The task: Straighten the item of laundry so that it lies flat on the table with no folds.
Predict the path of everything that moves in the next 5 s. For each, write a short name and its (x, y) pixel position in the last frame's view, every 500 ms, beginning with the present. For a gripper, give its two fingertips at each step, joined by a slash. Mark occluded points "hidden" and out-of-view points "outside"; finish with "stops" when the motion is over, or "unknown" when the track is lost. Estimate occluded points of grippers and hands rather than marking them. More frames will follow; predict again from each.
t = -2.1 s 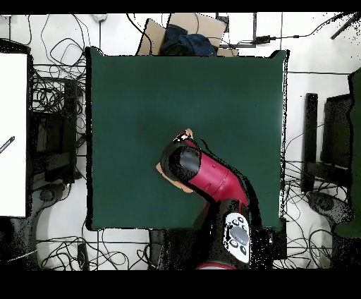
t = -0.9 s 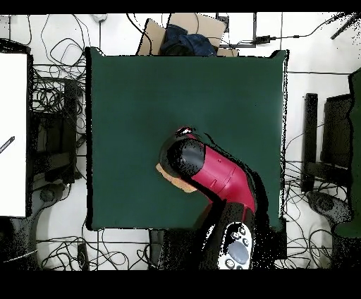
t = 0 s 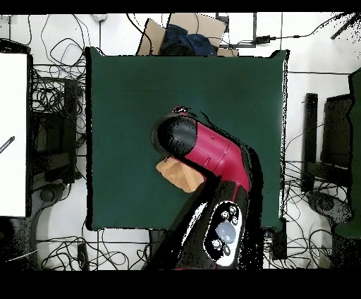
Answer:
gripper: (189, 115)/(199, 123) (191, 110)/(200, 117) (186, 114)/(195, 121) (184, 116)/(193, 123) (184, 116)/(193, 124) (187, 120)/(196, 128) (187, 126)/(196, 133) (189, 125)/(198, 132) (189, 126)/(198, 134) (184, 128)/(193, 135) (182, 129)/(190, 136)

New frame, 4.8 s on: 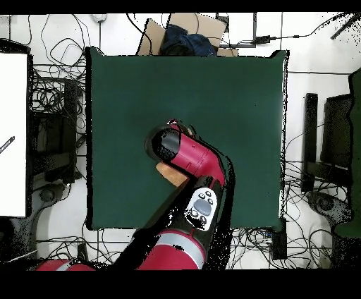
gripper: (183, 128)/(191, 135) (181, 131)/(189, 138) (184, 132)/(192, 139) (185, 134)/(193, 141) (181, 139)/(189, 146) (180, 144)/(188, 151) (181, 145)/(189, 152) (182, 145)/(189, 151) (182, 143)/(190, 150) (186, 146)/(186, 146) (186, 146)/(186, 146)

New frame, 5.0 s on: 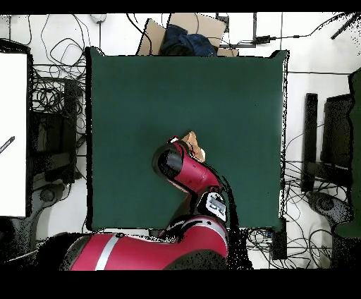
orange towel: (183, 164) (182, 163) (182, 162) (182, 162) (185, 161) (187, 159) (186, 156) (184, 154) (183, 154) (178, 153) (175, 154)
gripper: (186, 146)/(186, 146) (184, 145)/(184, 145) (183, 143)/(183, 143) (185, 143)/(185, 143) (190, 141)/(190, 141) (191, 138)/(191, 138) (191, 135)/(191, 135) (187, 133)/(187, 133) (185, 136)/(185, 136) (173, 136)/(173, 136) (168, 141)/(168, 141)

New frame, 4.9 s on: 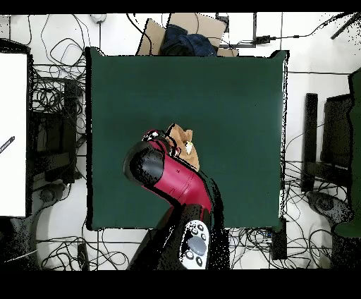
orange towel: (175, 153) (175, 155) (175, 156) (175, 157) (174, 158) (173, 158) (172, 156) (170, 153) (167, 148) (166, 146) (171, 143)
gripper: (168, 139)/(168, 139) (168, 148)/(168, 148) (171, 149)/(171, 149) (172, 152)/(172, 152) (171, 156)/(171, 156) (167, 159)/(167, 159) (166, 161)/(166, 161) (161, 161)/(161, 161) (155, 158)/(155, 158) (153, 154)/(153, 154) (152, 151)/(152, 151)

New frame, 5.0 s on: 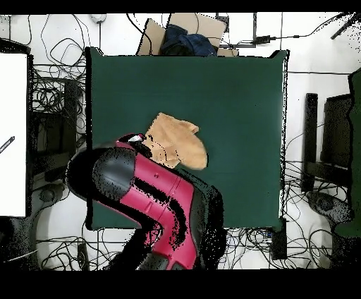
gripper: (152, 151)/(152, 151) (151, 147)/(151, 147) (171, 131)/(171, 131) (180, 129)/(180, 129) (174, 133)/(174, 133) (173, 133)/(173, 133) (176, 132)/(176, 132) (174, 130)/(176, 134) (173, 127)/(179, 137) (187, 123)/(193, 132) (190, 122)/(196, 131)

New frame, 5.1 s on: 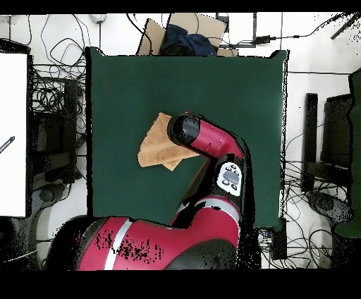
gripper: (190, 122)/(196, 131) (188, 120)/(194, 128) (192, 121)/(194, 123) (193, 122)/(193, 122) (194, 120)/(194, 121) (190, 118)/(190, 118) (188, 121)/(188, 121) (190, 127)/(190, 127) (191, 132)/(191, 132) (187, 137)/(187, 137) (179, 145)/(179, 145)

